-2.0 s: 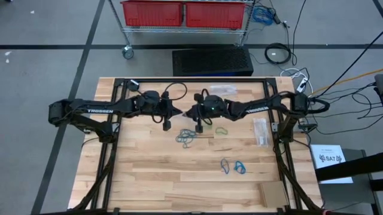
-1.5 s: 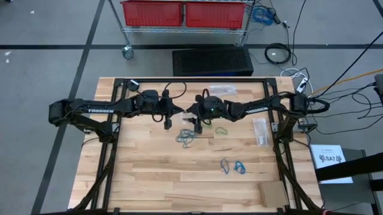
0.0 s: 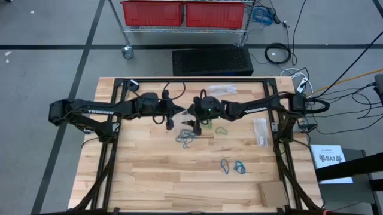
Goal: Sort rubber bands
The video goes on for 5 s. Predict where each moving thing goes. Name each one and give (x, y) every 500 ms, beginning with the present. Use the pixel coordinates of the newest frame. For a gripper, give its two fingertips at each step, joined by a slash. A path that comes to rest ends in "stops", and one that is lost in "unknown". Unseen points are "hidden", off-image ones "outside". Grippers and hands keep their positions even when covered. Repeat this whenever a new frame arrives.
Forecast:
blue rubber band: (241, 169) (241, 169) (241, 169) (241, 169) (241, 169) (241, 169) (240, 169) (239, 166) (224, 152) (204, 123) (196, 118)
robot's right gripper: (182, 122)/(183, 114) (188, 119)/(189, 110) (193, 115)/(193, 106) (217, 118)/(219, 109) (234, 148)/(236, 140) (240, 161)/(240, 153) (236, 163)/(235, 157) (235, 158)/(235, 158) (223, 151)/(223, 151) (204, 113)/(204, 113) (197, 114)/(197, 114)

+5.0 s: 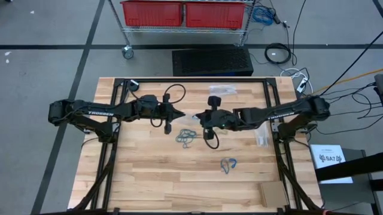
robot's right gripper: (197, 114)/(197, 114) (194, 117)/(194, 115) (196, 117)/(197, 110) (215, 120)/(216, 113) (211, 124)/(212, 119) (208, 116)/(208, 116) (207, 113)/(207, 113) (204, 115)/(204, 115) (213, 112)/(213, 112) (207, 113)/(207, 113) (212, 115)/(213, 111)

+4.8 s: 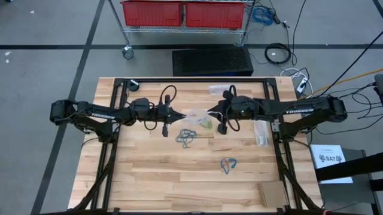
blue rubber band: (232, 162) (232, 162) (232, 162) (232, 162) hidden hidden (196, 109) (197, 114) (198, 118) (199, 117) (199, 113)
robot's right gripper: (207, 113)/(208, 111) (223, 122)/(225, 114) (232, 159)/(233, 152) (233, 162)/(234, 155) (228, 160)/(228, 160) (213, 136)/(213, 136) (199, 106)/(199, 106) (197, 110)/(197, 110) (199, 114)/(199, 114) (199, 109)/(199, 109) (199, 107)/(199, 107)

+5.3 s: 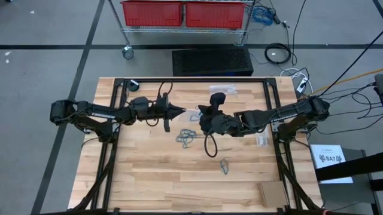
clear zip bag: (197, 115) (196, 116) (196, 114) (196, 111) (195, 111) (193, 117) (189, 128) stops
blue rubber band: (194, 118) hidden hidden (191, 112) (191, 112) (188, 118) (186, 129) stops
blue rubber band: (199, 111) (196, 115) (199, 112) (202, 108) (202, 107) (205, 125) (208, 140) (196, 137) (193, 133) (192, 131) hidden
robot's left gripper: (186, 110)/(186, 110) (186, 110)/(186, 110) (186, 109)/(186, 109) (185, 103)/(185, 103) (185, 103)/(185, 103) (185, 108)/(185, 108) (181, 123)/(181, 123) (183, 119)/(183, 119) stops
robot's right gripper: (199, 106)/(199, 106) (196, 112)/(196, 112) (202, 106)/(202, 106) (205, 104)/(205, 104) (204, 99)/(204, 99) (201, 118)/(201, 118) (208, 138)/(208, 138) (193, 136)/(193, 136) (188, 124)/(188, 124) stops

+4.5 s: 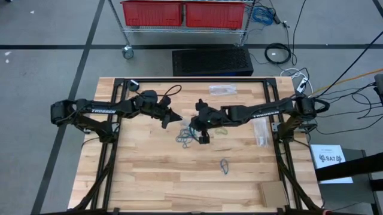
clear zip bag: (189, 127) (189, 127) (189, 127) (188, 127) (188, 128) (188, 128) (190, 124) (190, 121) (189, 121) (190, 119) (191, 117)
blue rubber band: (186, 127) (186, 129) (185, 131) (184, 133) (183, 134) (181, 135) (183, 131) (182, 129) (183, 129) (186, 126) (190, 122)
blue rubber band: (192, 131) hidden hidden hidden hidden (195, 122) (195, 117) stops
robot's right gripper: (190, 126)/(190, 126) (189, 127)/(189, 127) (190, 120)/(190, 120) (187, 123)/(187, 123) (194, 121)/(194, 116) (214, 129)/(214, 125) (212, 121)/(212, 116) (207, 118)/(208, 112) (206, 116)/(207, 109) (199, 116)/(199, 112) (201, 115)/(201, 115)

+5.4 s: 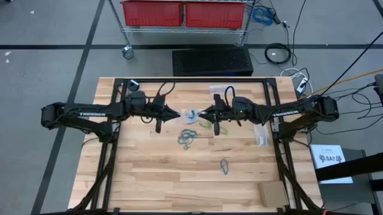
blue rubber band: (191, 115) (193, 116) (191, 117) (191, 118) (191, 119) (191, 121) (192, 122) (193, 119) (192, 122) stops
gray-blue rubber band: (224, 166) (224, 166) (224, 166) (224, 166) (224, 166) hidden hidden (202, 124) (194, 109) (191, 109) (190, 105)
robot's right gripper: (197, 114)/(197, 114) (198, 117)/(199, 114) (210, 119)/(210, 112) (225, 152)/(227, 145) (221, 169)/(226, 160) (222, 166)/(226, 158) (221, 157)/(221, 157) (204, 127)/(204, 127) (195, 106)/(195, 106) (191, 104)/(191, 104) (191, 97)/(191, 97)

